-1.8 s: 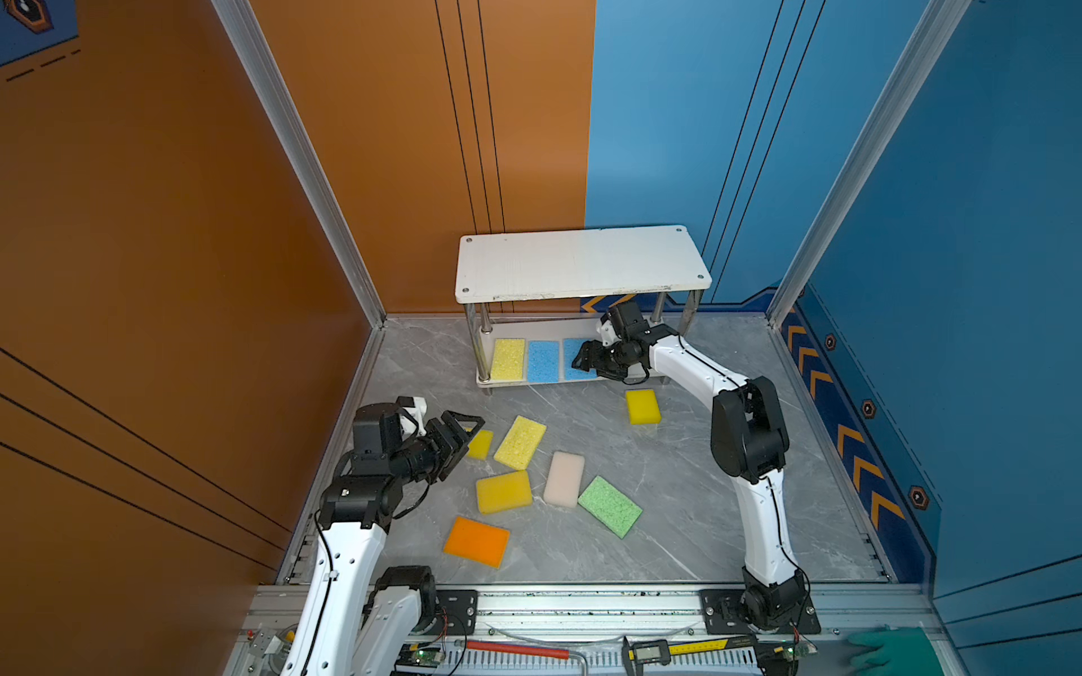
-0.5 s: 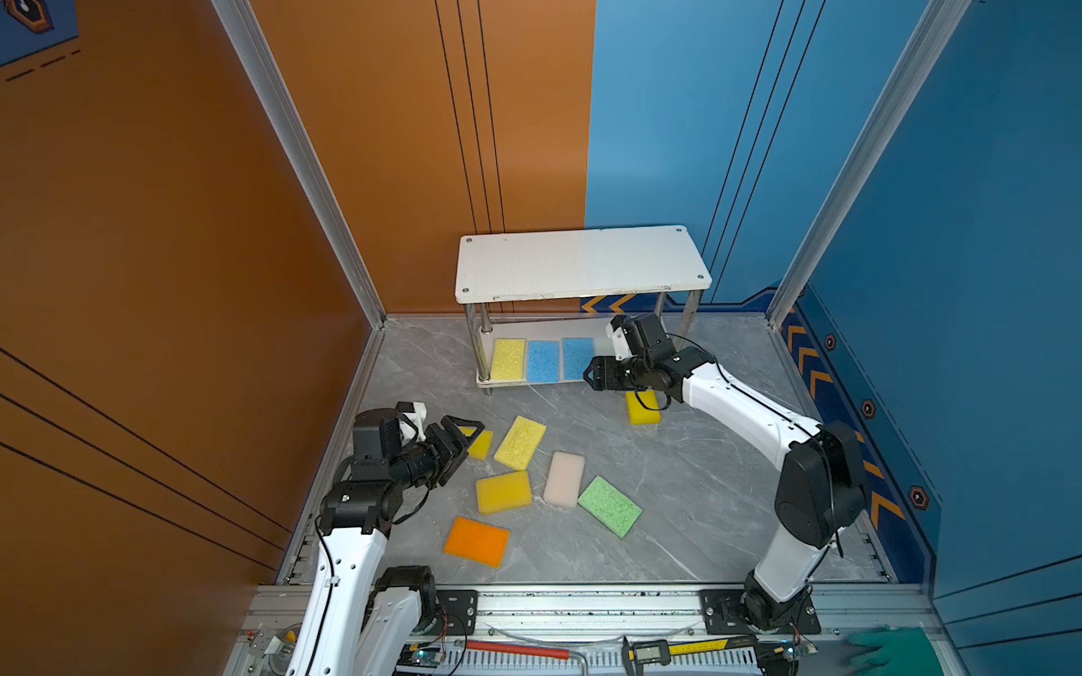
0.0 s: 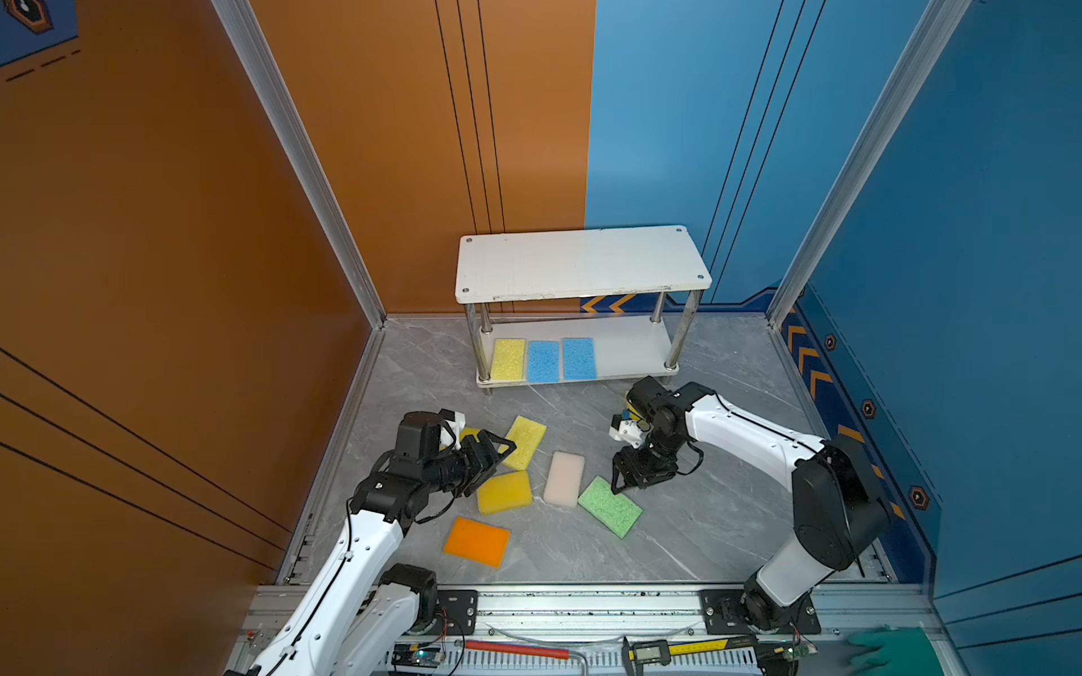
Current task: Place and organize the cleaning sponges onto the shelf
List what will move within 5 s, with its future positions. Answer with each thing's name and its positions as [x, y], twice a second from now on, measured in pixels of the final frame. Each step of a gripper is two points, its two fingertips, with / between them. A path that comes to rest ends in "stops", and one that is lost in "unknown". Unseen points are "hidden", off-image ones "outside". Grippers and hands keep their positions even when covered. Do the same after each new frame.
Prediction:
green sponge: [609, 505] [609, 505] [608, 505] [612, 493] [604, 464] [590, 444] [585, 423] [579, 395] [574, 385] [577, 389] [604, 379]
robot's left gripper: [495, 467]/[514, 445] [499, 463]/[518, 442] [489, 460]/[505, 437] [488, 459]/[504, 436] [524, 460]/[542, 442] [559, 442]/[576, 427] [576, 414]/[578, 413] [557, 376]/[558, 374] [556, 374]/[556, 372] [559, 375]/[560, 373] [543, 398]/[549, 370]
robot's right gripper: [614, 491]/[639, 486] [616, 505]/[639, 494] [611, 509]/[628, 499] [623, 500]/[627, 498] [623, 469]/[626, 469] [600, 446]/[603, 446] [595, 431]/[612, 435] [591, 404]/[604, 418] [588, 386]/[594, 399] [592, 394]/[595, 400] [616, 387]/[618, 392]

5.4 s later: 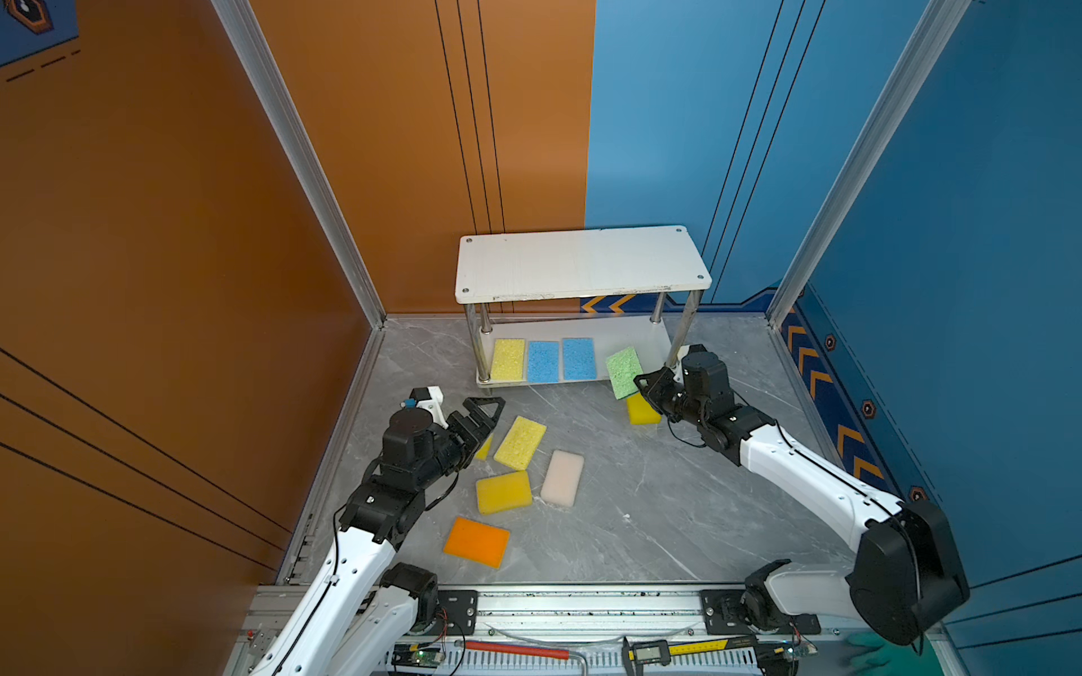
green sponge: [626, 372] [615, 363] [610, 355] stops
robot's left gripper: [484, 429]/[504, 400] [461, 460]/[478, 427] [458, 460]/[471, 425] [458, 461]/[470, 427] [457, 464]/[468, 430] [457, 464]/[467, 430] [456, 465]/[467, 430] [481, 479]/[501, 447] [503, 482]/[534, 457] [495, 477]/[522, 451] [514, 476]/[541, 453]
robot's right gripper: [635, 379]/[640, 383] [622, 368]/[627, 372] [616, 360]/[621, 363] [615, 362]/[621, 366] [612, 366]/[619, 372] [605, 357]/[623, 371] [605, 362]/[635, 382] [612, 392]/[647, 409] [574, 480]/[599, 483] [565, 490]/[579, 493] [581, 479]/[584, 479]

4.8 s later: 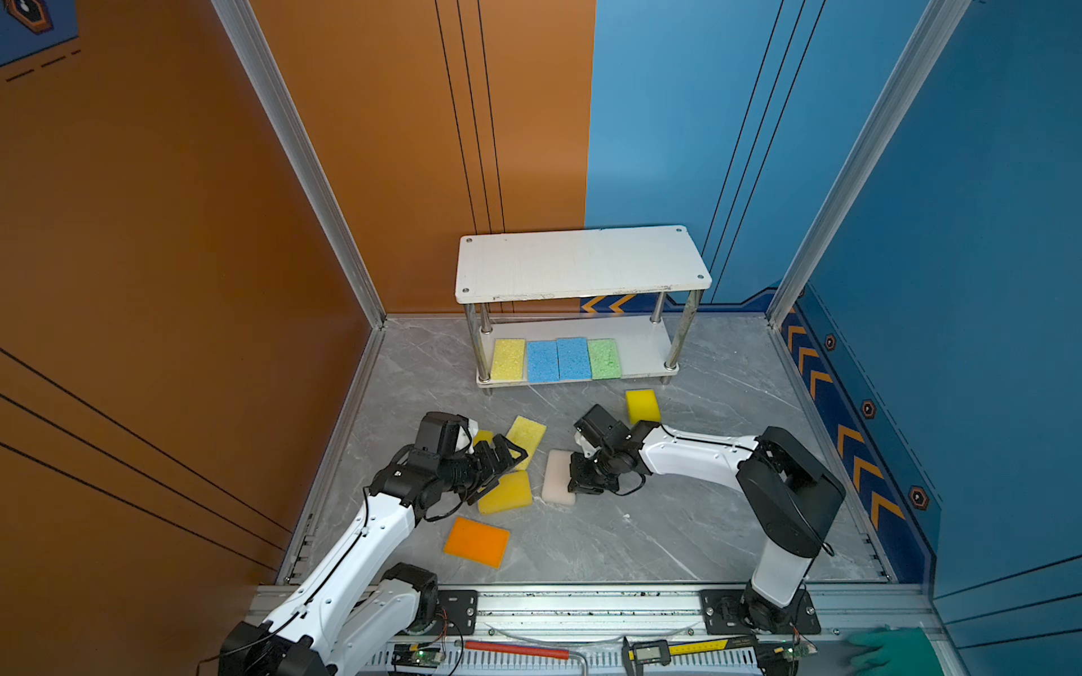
pale pink sponge: [560, 477] [597, 450] [605, 453] [608, 441] [611, 426] [619, 389] [620, 376] [626, 373] [627, 375] [631, 373] [642, 361]
robot's left gripper: [499, 480]/[526, 454] [563, 447]/[588, 429] [591, 429]/[608, 415] [600, 421]/[609, 412] [607, 413]/[609, 410] [601, 368]/[602, 365] [608, 361]/[608, 357] [609, 360]/[609, 357] [611, 364]/[611, 361] [613, 365]/[614, 357] [568, 386]/[578, 355]
robot's right gripper: [570, 489]/[572, 489] [608, 462]/[610, 462] [618, 466]/[620, 467] [619, 454]/[621, 455] [624, 436]/[643, 446] [640, 395]/[651, 418] [633, 377]/[640, 398] [629, 383]/[637, 404] [632, 377]/[638, 393] [635, 379]/[638, 386] [646, 365]/[649, 372]

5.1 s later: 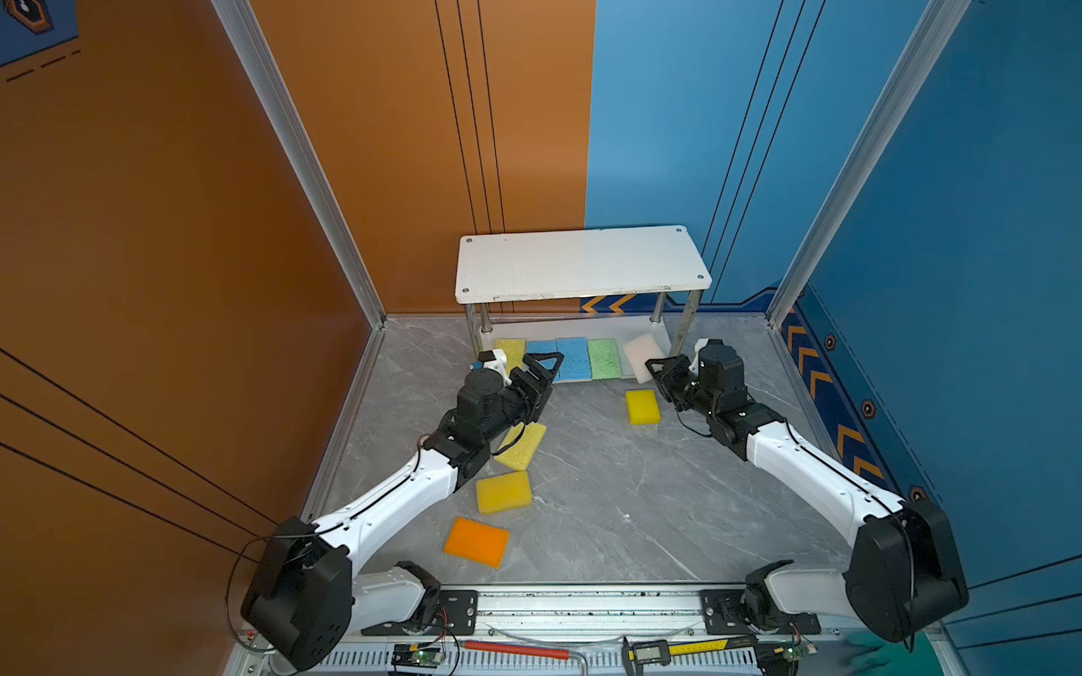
robot's left gripper: [552, 386]/[563, 356] [479, 429]/[490, 396] [458, 441]/[463, 405] [457, 445]/[462, 408] [457, 450]/[462, 413] [457, 454]/[462, 417] stops
robot's right gripper: [648, 362]/[652, 369] [639, 359]/[644, 366] [632, 353]/[638, 359] [629, 351]/[643, 367] [629, 353]/[649, 376] [625, 356]/[644, 381] [625, 351]/[643, 376] [630, 360]/[647, 386] [645, 370]/[649, 376] [639, 384]/[640, 385] [633, 369]/[634, 370]

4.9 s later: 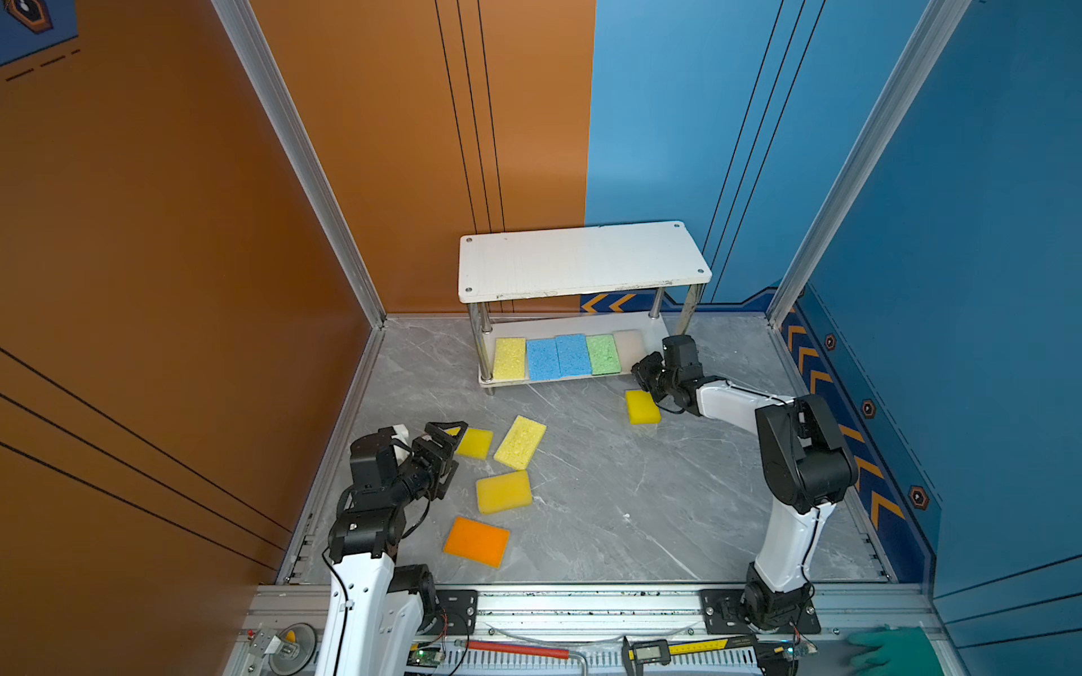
thick yellow sponge: [642, 407] [642, 407] [642, 407] [638, 407] [627, 406] [617, 406] [594, 412] [553, 429] [549, 425] [540, 407] [535, 393]
robot's left gripper: [457, 462]/[466, 425] [456, 461]/[466, 425] [502, 473]/[527, 445] [501, 468]/[527, 442] [495, 469]/[520, 440] [495, 466]/[520, 437] [521, 439]/[541, 413] [528, 423]/[543, 400] [536, 410]/[539, 404] [525, 395]/[527, 390] [521, 378]/[521, 372]
robot's right gripper: [633, 370]/[634, 371] [640, 381]/[644, 387] [653, 419]/[678, 432] [647, 410]/[671, 420] [646, 408]/[657, 412] [645, 413]/[646, 413] [594, 426]/[595, 427] [571, 432]/[572, 433] [564, 430]/[566, 430] [555, 409]/[571, 418] [541, 393]/[553, 406]

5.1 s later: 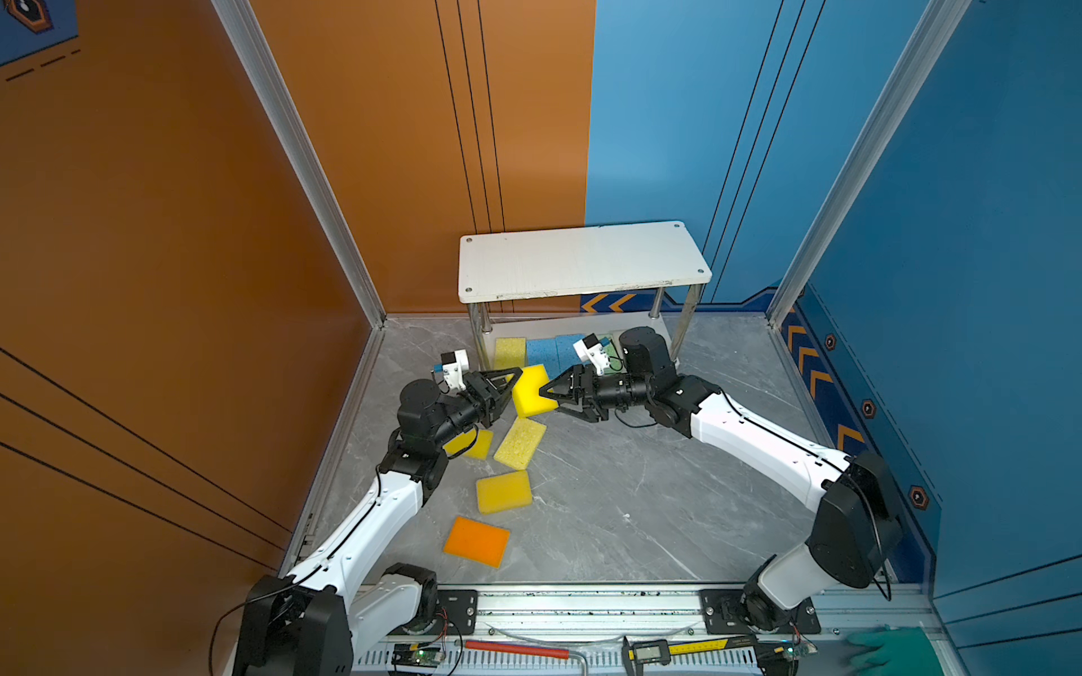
thick yellow sponge: [534, 390] [531, 385] [531, 384] [531, 360] [512, 270] [503, 268] [497, 269] [506, 270] stops
robot's left gripper: [520, 376]/[521, 370] [517, 372]/[517, 366] [517, 371]/[517, 365] [500, 380]/[497, 352] [458, 437]/[472, 406] [458, 453]/[474, 420] [458, 453]/[475, 420] [458, 451]/[475, 418] [458, 445]/[475, 413] [456, 436]/[474, 404] [450, 334]/[470, 302]
robot's right gripper: [540, 393]/[552, 406] [538, 389]/[550, 404] [539, 386]/[543, 392] [541, 368]/[546, 373] [522, 272]/[527, 277] [508, 274]/[514, 280] [501, 261]/[515, 276] [505, 265]/[526, 280] [499, 276]/[529, 281] [496, 282]/[532, 280] [551, 257]/[584, 267]

